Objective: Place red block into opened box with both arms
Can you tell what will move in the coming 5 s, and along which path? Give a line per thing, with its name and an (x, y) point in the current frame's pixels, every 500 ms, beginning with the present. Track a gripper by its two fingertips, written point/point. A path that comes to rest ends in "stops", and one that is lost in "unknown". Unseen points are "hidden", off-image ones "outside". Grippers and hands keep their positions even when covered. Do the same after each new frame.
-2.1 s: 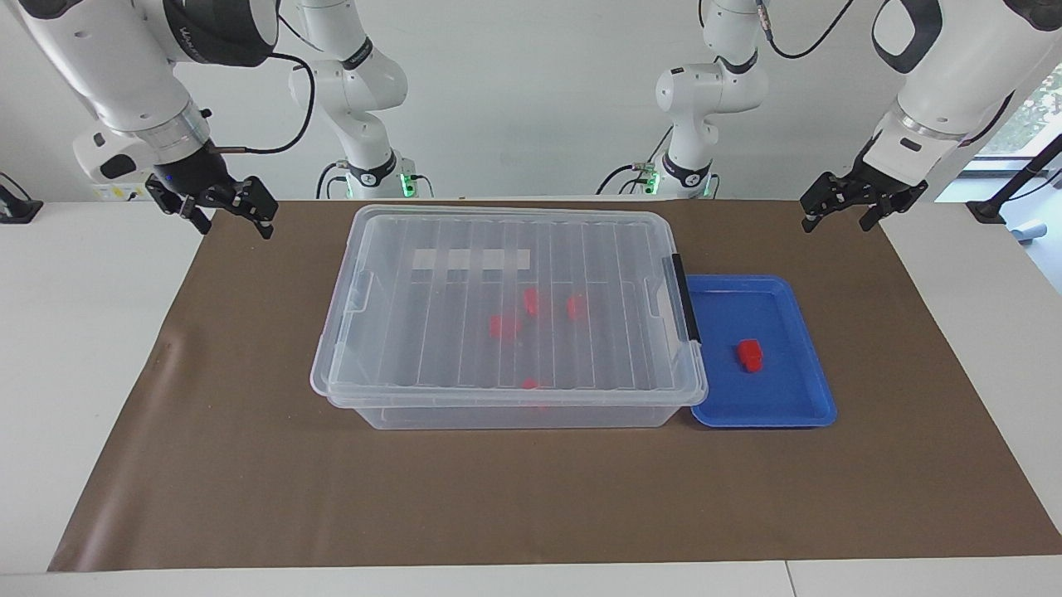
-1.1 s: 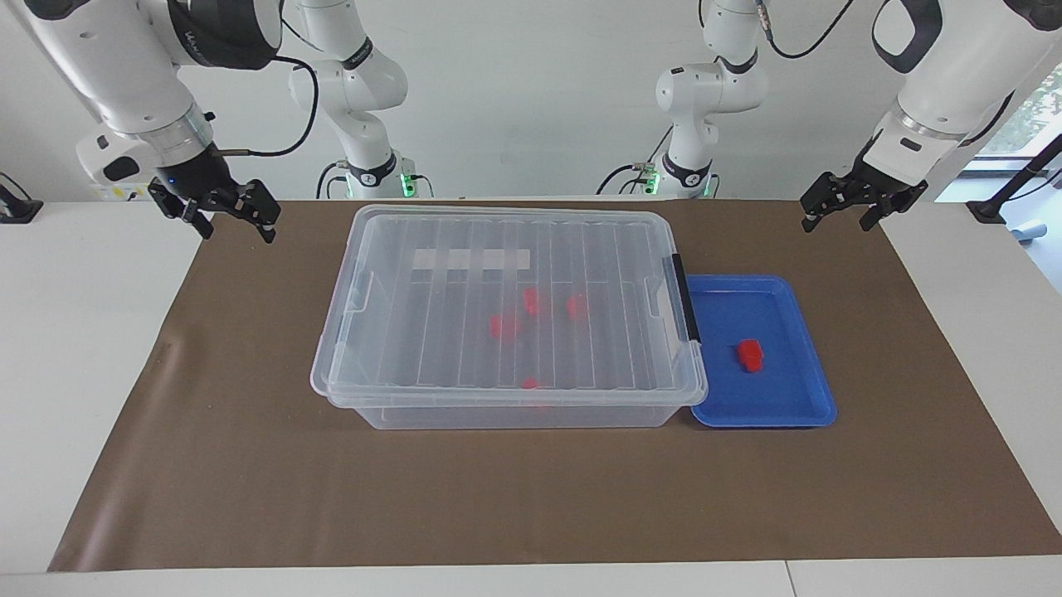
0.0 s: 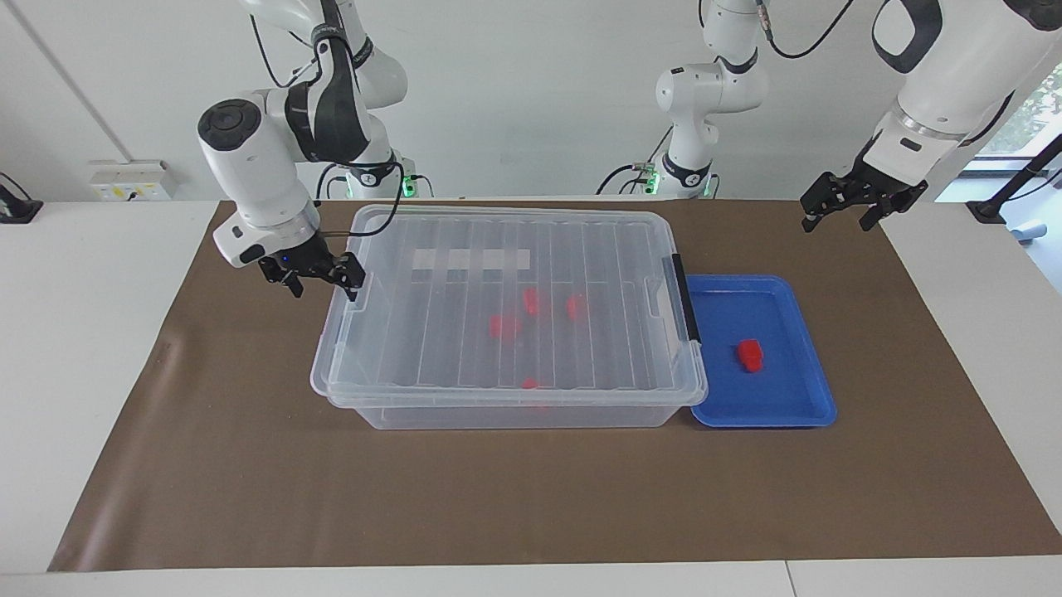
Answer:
clear plastic lid: (511, 302) (499, 300) (475, 302) (444, 300) (430, 300) (402, 300) (386, 298) (372, 298) stops
red block: (750, 355) (750, 355) (750, 355) (750, 355) (750, 355) (751, 355) (760, 347) (790, 310) (723, 293) (631, 306) (613, 345)
robot's left gripper: (812, 226)/(866, 224) (804, 233)/(860, 234) (774, 271)/(826, 274) (747, 312)/(794, 314) (735, 340)/(778, 341) (735, 351)/(768, 352) (752, 351)/(768, 352) (783, 296)/(801, 297) (699, 268)/(718, 268) (612, 311)/(630, 310) (603, 344)/(619, 343)
robot's right gripper: (301, 293)/(351, 297) (288, 296)/(338, 298) (260, 300)/(312, 299) (234, 300)/(286, 297) (206, 298)/(259, 293) (189, 295)/(242, 290) (168, 291)/(222, 286) (163, 290)/(217, 284) (160, 289)/(214, 284) (160, 258)/(221, 251) (190, 228)/(253, 224)

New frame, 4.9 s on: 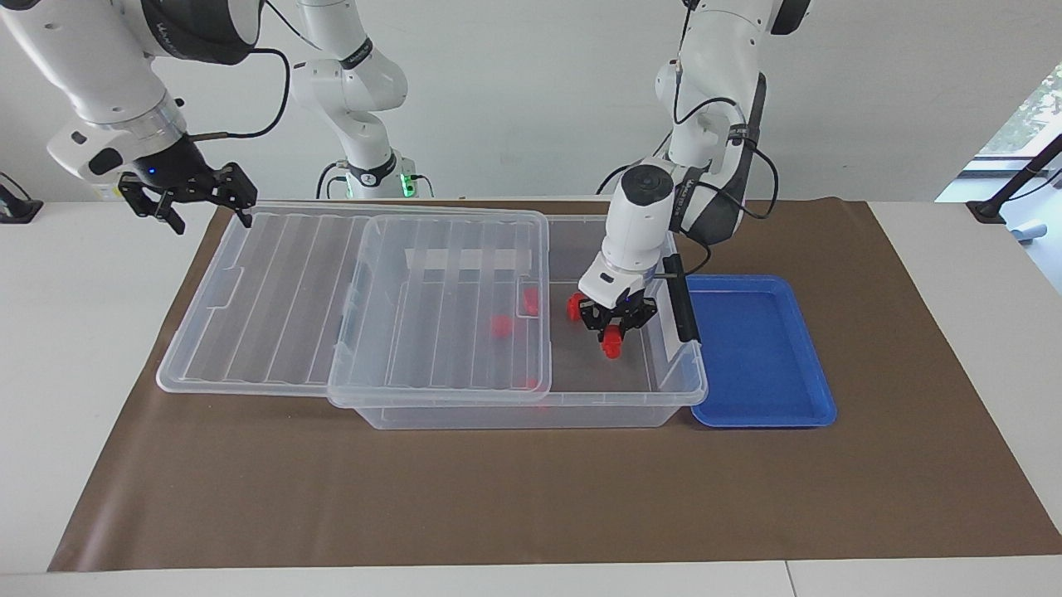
clear plastic lid: (368, 298) (368, 298) (368, 298) (368, 298) (368, 298) (368, 298) (368, 298) (368, 298) (399, 300) (430, 302) (470, 302)
red block: (612, 342) (615, 355) (613, 363) stops
robot's left gripper: (602, 340)/(619, 339) (606, 355)/(622, 354) (603, 362)/(618, 360) (591, 361)/(632, 354) (607, 322)/(653, 313) (651, 297)/(700, 288) (713, 292)/(764, 287) (764, 280)/(817, 278) (812, 231)/(868, 232) (808, 215)/(864, 216) (807, 210)/(863, 211)
robot's right gripper: (184, 228)/(247, 223) (195, 228)/(258, 225) (196, 228)/(258, 225) (196, 228)/(258, 225) (195, 229)/(257, 225) (194, 249)/(213, 248) (162, 278)/(163, 278) (197, 300)/(198, 300) (222, 305)/(223, 305) (261, 307)/(261, 307) (292, 307)/(292, 307)

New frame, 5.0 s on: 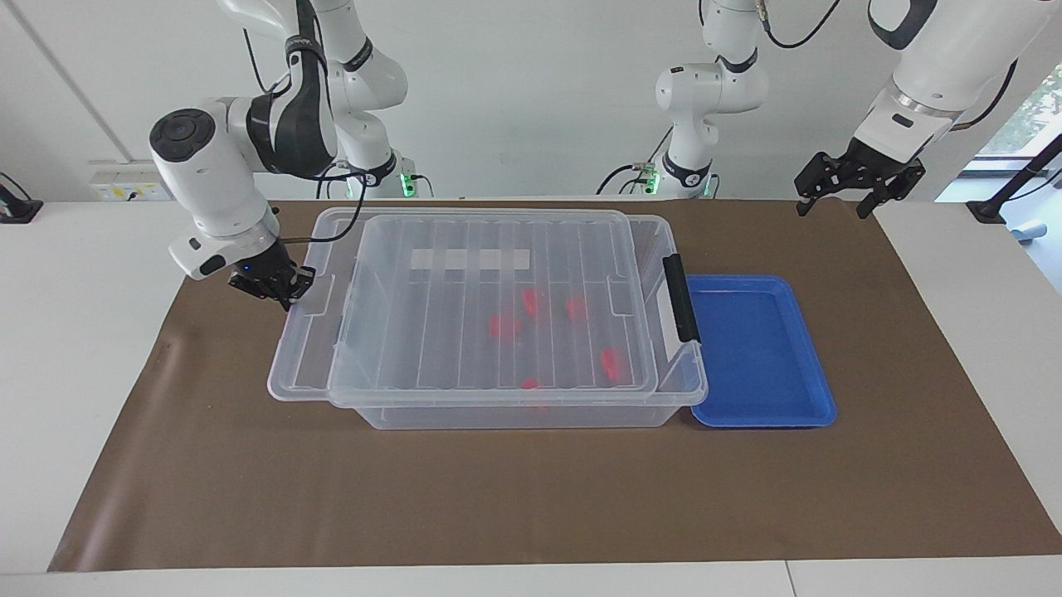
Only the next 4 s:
clear plastic lid: (468, 302) (489, 302) (513, 302) stops
robot's left gripper: (807, 210)/(863, 212) (807, 206)/(863, 208) (810, 197)/(867, 199) (815, 184)/(872, 186) (817, 175)/(875, 177) (817, 174)/(876, 176) (815, 169)/(874, 171) (812, 199)/(869, 201) (806, 215)/(862, 217)
robot's right gripper: (290, 307)/(290, 307) (314, 305)/(315, 305) (332, 304)/(333, 304) (325, 293)/(326, 294) (287, 223)/(289, 223) (222, 227)/(257, 230) (221, 223)/(281, 227) (217, 219)/(276, 223) (211, 221)/(270, 225)

